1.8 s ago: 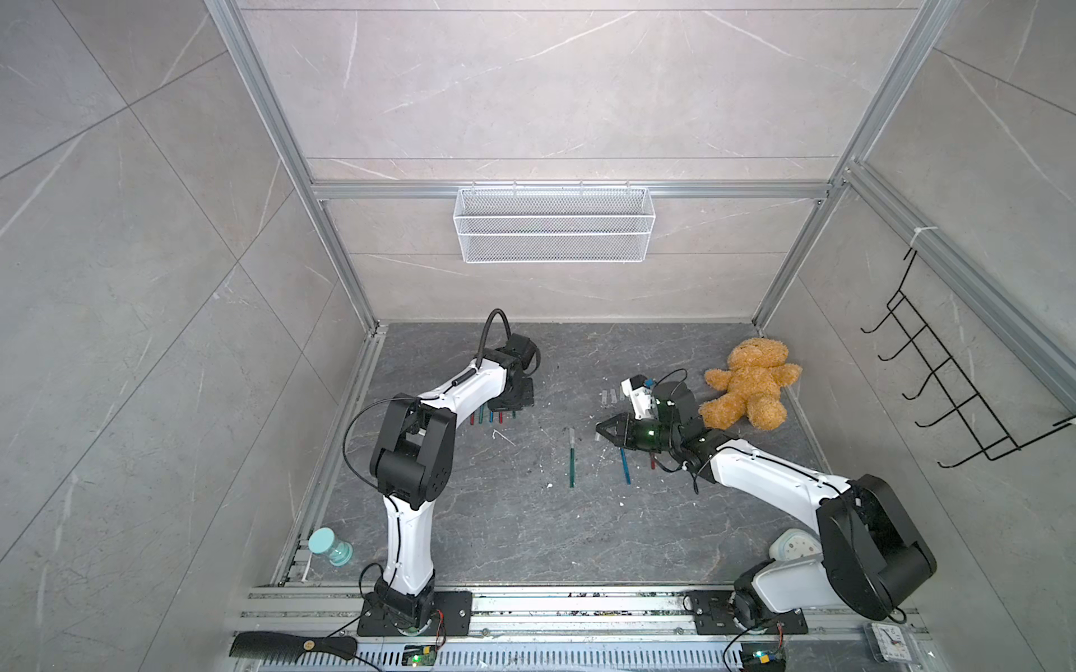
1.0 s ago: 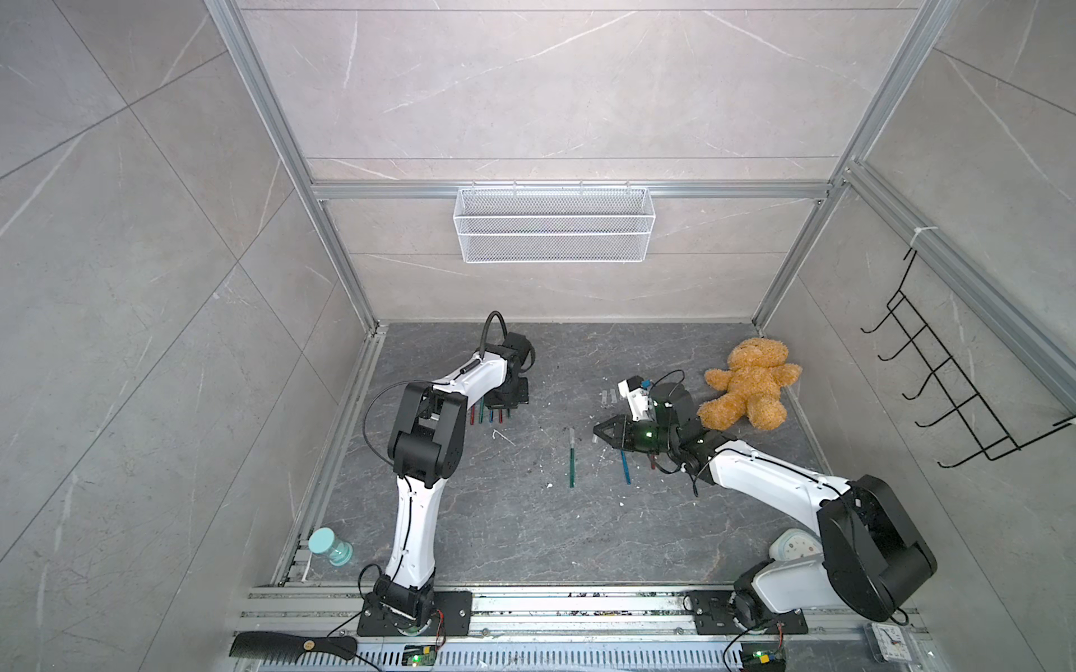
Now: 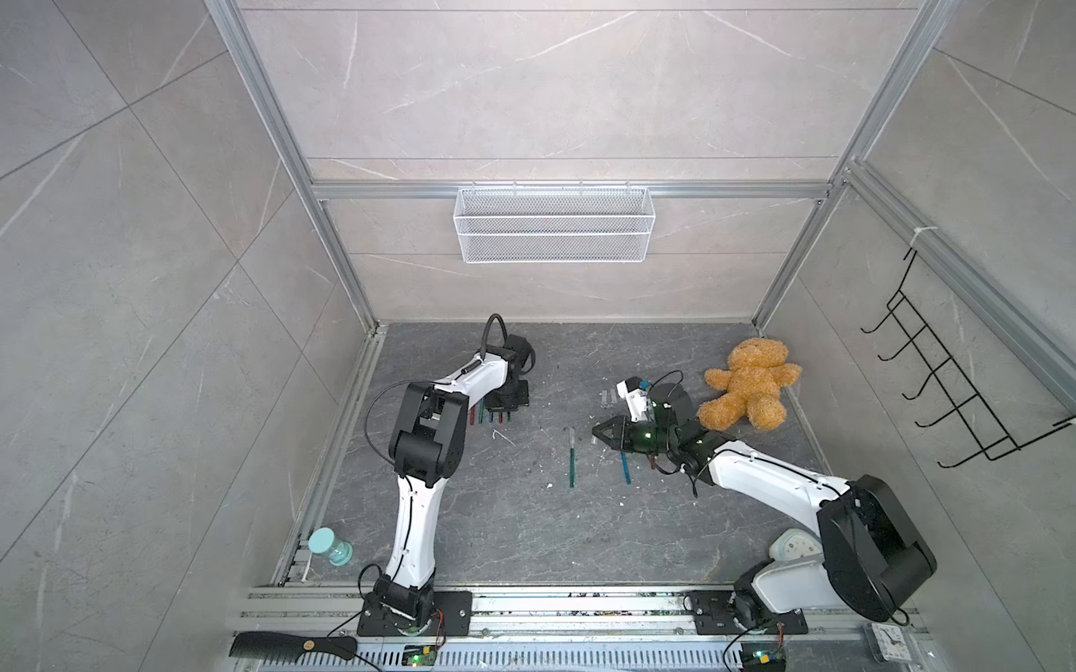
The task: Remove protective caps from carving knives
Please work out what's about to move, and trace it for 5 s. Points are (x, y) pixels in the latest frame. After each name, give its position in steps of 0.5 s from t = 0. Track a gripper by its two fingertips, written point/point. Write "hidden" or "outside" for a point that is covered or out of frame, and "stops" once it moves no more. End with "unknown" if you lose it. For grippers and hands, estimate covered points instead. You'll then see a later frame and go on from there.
clear protective cap: (592, 430) (592, 431) (592, 432) (590, 434) (589, 435) (589, 435) (591, 432) (592, 426) (592, 413) (592, 404) (593, 403)
robot's left gripper: (511, 410)/(512, 410) (512, 412)/(513, 412) (510, 413)/(512, 413) (509, 410)/(511, 410) (507, 410)/(512, 410) (506, 410)/(512, 410) (504, 383)/(516, 382) (473, 392)/(508, 389) (451, 425)/(497, 425) (462, 425)/(507, 431) (465, 424)/(509, 431)
robot's right gripper: (593, 431)/(595, 432) (593, 431)/(595, 432) (592, 432)/(594, 433) (591, 434)/(593, 435) (590, 436)/(593, 436) (590, 436)/(592, 436) (590, 436)/(593, 437) (592, 423)/(595, 423) (589, 411)/(592, 411) (593, 400)/(596, 400) (590, 397)/(593, 398)

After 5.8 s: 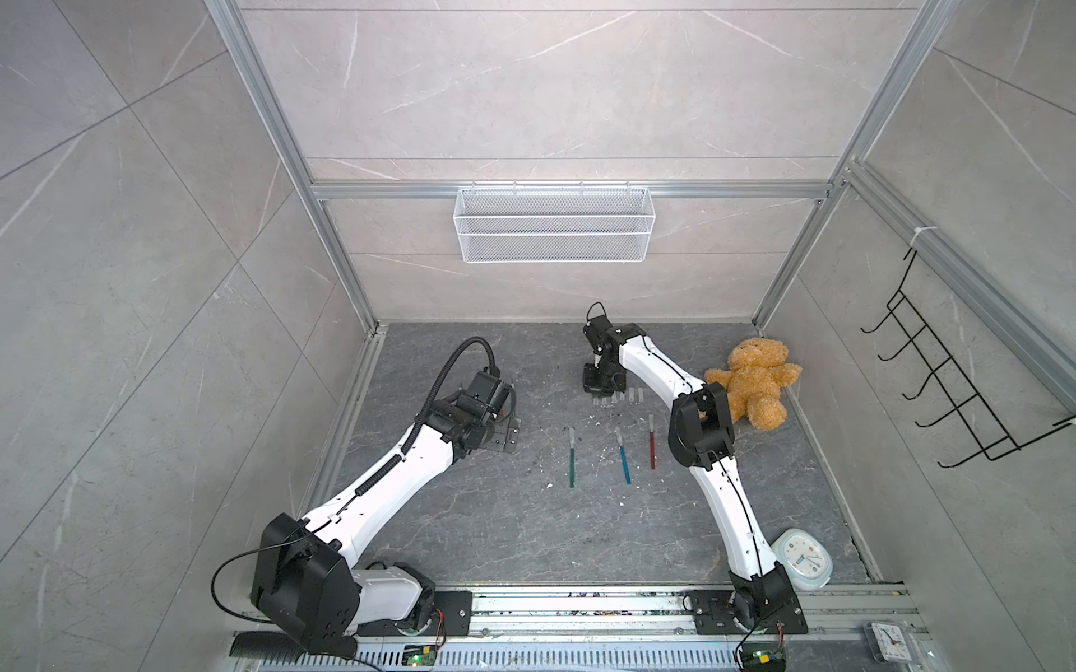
robot's left gripper: (465, 425)/(509, 433) (466, 425)/(509, 433) (466, 425)/(509, 434) (469, 425)/(512, 433) (486, 431)/(529, 436) (528, 463)/(566, 466) (549, 474)/(581, 478) (559, 476)/(579, 479) (566, 476)/(576, 477) (568, 476)/(575, 477) (562, 477)/(565, 477)
robot's right gripper: (595, 395)/(598, 396) (593, 396)/(601, 397) (591, 386)/(600, 387) (580, 382)/(602, 383) (598, 386)/(638, 390) (617, 414)/(657, 419) stops

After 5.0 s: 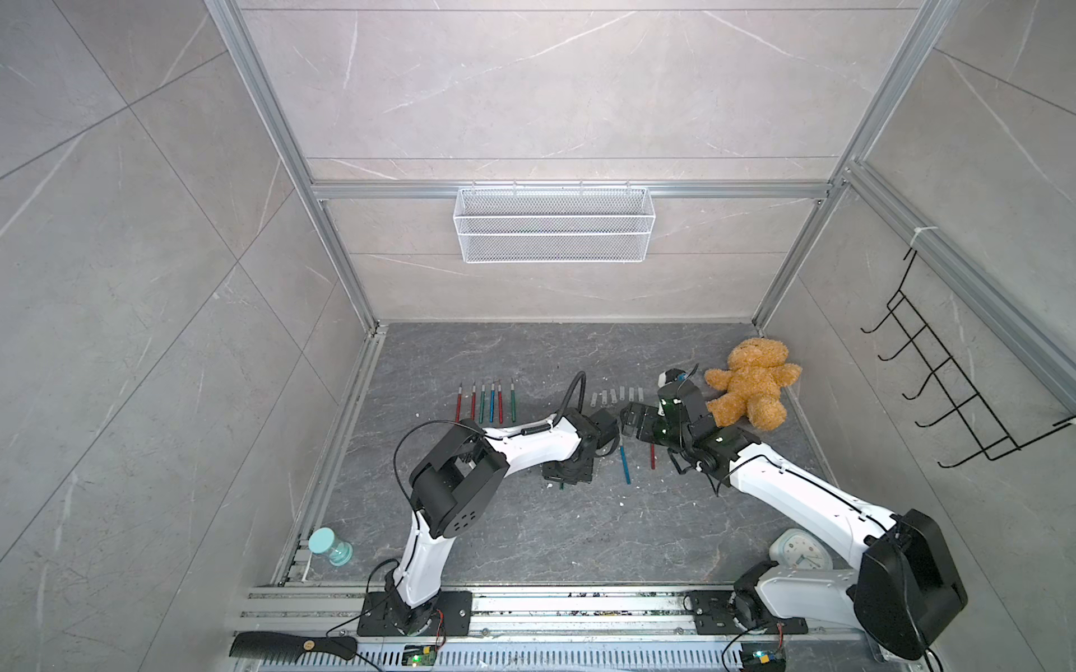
robot's left gripper: (562, 477)/(565, 477) (557, 480)/(559, 480) (568, 484)/(570, 485) (575, 482)/(577, 483) (576, 481)/(578, 481) (576, 480)/(578, 480) (577, 479)/(579, 480) (579, 477)/(581, 477) (579, 482)/(580, 482) (552, 456)/(554, 456) (530, 421)/(531, 421)
robot's right gripper: (622, 413)/(660, 422) (612, 419)/(648, 427) (594, 425)/(617, 435) (580, 428)/(593, 435) (580, 431)/(589, 435) (581, 433)/(585, 435) (582, 432)/(585, 434) (582, 427)/(586, 429) (586, 405)/(590, 407) (601, 396)/(605, 397) (601, 423)/(605, 424)

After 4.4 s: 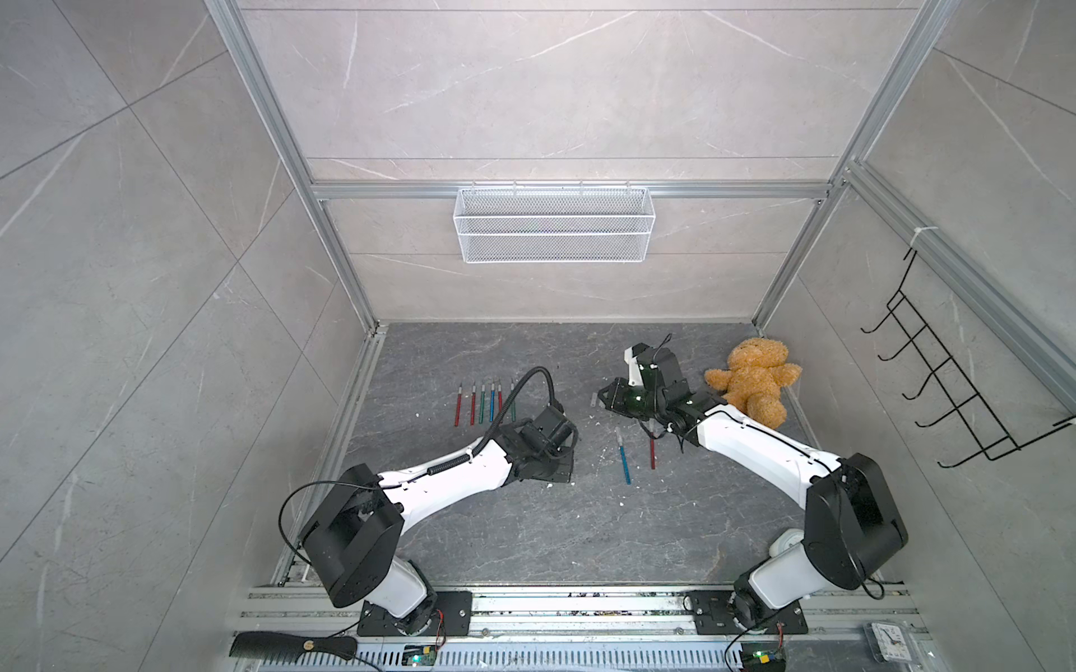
clear protective cap: (599, 396) (602, 423) (592, 422) stops
robot's left gripper: (559, 466)/(561, 466) (532, 421)/(534, 421) (526, 418)/(527, 417) (523, 413)/(524, 413) (522, 409)/(524, 409) (521, 410)/(523, 410) (522, 410)/(523, 410) (521, 411)/(525, 411) (521, 404)/(528, 404) (516, 378)/(534, 377) (486, 381)/(529, 381)
robot's right gripper: (599, 394)/(604, 396) (603, 424)/(607, 425) (591, 423)/(595, 424) stops

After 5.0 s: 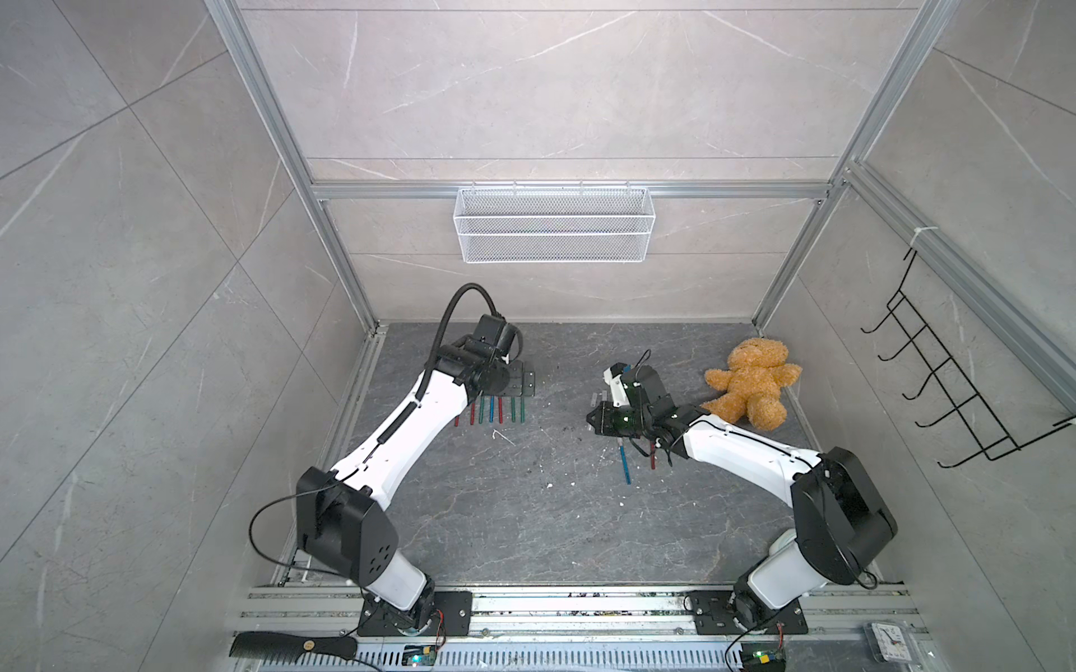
clear protective cap: (587, 422) (580, 415) (579, 406) (577, 404) (578, 401) (582, 400) (583, 400) (583, 400) (583, 400) (583, 400) hidden
robot's left gripper: (486, 381)/(529, 381) (454, 420)/(499, 421) (451, 416)/(497, 420) (450, 416)/(496, 420) (451, 416)/(497, 421) (452, 415)/(498, 420) (452, 417)/(498, 422) (452, 415)/(498, 421) (452, 412)/(498, 418) (462, 415)/(508, 420) (486, 421)/(530, 416)
robot's right gripper: (587, 418)/(591, 419) (577, 407)/(580, 408) (579, 402)/(582, 403) (577, 399)/(580, 399) (579, 396)/(582, 396) (587, 397)/(590, 398) (586, 398)/(591, 398) (582, 394)/(590, 394) (576, 381)/(593, 382) (576, 356)/(608, 356) (607, 376)/(650, 376)

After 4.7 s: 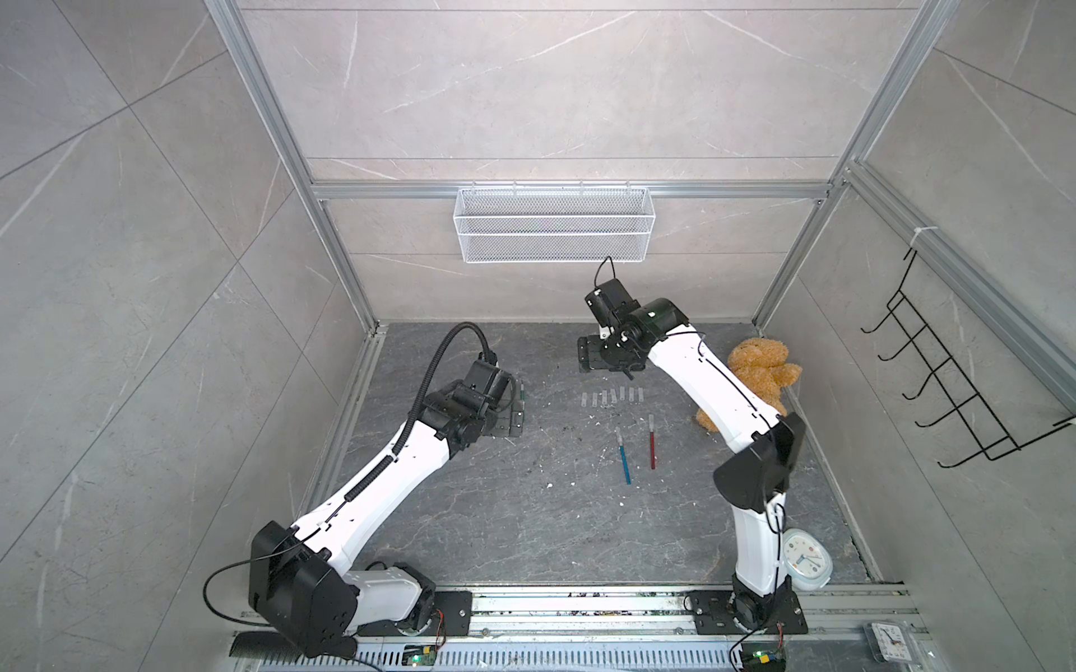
blue carving knife: (624, 460) (624, 460) (624, 460) (624, 460) (624, 460) (620, 459) (611, 460) (599, 462) (588, 466) stops
robot's left gripper: (470, 412)/(515, 415) (511, 433)/(554, 425) (572, 452)/(614, 445) (591, 457)/(629, 451) (608, 469)/(636, 466) (613, 472)/(626, 471) (612, 472)/(615, 472) (587, 476)/(590, 476) (584, 483)/(586, 484) stops
robot's right gripper: (584, 363)/(620, 361) (623, 392)/(669, 393) (660, 413)/(707, 422) (690, 411)/(739, 426) (698, 412)/(748, 428) (697, 411)/(747, 427) (691, 413)/(740, 429) (673, 414)/(719, 428) (637, 415)/(669, 426) (600, 432)/(617, 441) (593, 438)/(604, 444)

